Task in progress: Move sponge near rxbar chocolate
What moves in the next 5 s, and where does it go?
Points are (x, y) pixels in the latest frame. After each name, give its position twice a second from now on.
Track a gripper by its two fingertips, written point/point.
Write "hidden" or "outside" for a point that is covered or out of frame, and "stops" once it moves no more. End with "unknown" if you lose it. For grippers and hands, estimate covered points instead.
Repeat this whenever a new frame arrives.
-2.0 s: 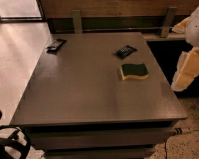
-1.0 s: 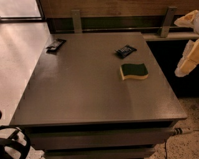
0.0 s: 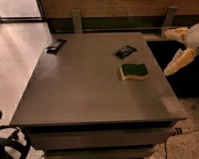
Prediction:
robot gripper: (165, 73)/(165, 33) (162, 75)/(162, 37) (158, 75)/(158, 41) (154, 76)/(152, 44) (149, 76)/(147, 47) (148, 78)/(144, 50) (146, 80)/(141, 52) (145, 81)/(139, 53) (143, 81)/(136, 57) (141, 80)/(136, 58) (139, 77)/(135, 60)

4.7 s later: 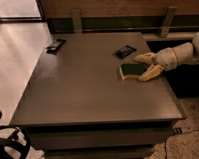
green and yellow sponge: (133, 71) (132, 69) (131, 68) (131, 63) (129, 57) (126, 51) (118, 47) (110, 42) (104, 38) (98, 34) (90, 36)
robot gripper: (140, 79)/(136, 59) (138, 75)/(135, 61) (137, 74)/(134, 62) (137, 68)/(135, 56) (134, 62)/(133, 50) (130, 56)/(130, 45) (121, 53)/(125, 40) (113, 49)/(119, 36) (107, 43)/(113, 32) (100, 40)/(106, 29) (92, 41)/(97, 31)

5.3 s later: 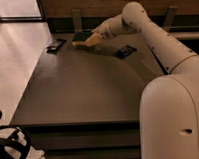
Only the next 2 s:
green and yellow sponge: (83, 39) (76, 41) (72, 41) stops
robot gripper: (86, 43)/(91, 33) (79, 45)/(84, 34) (74, 45)/(78, 35) stops

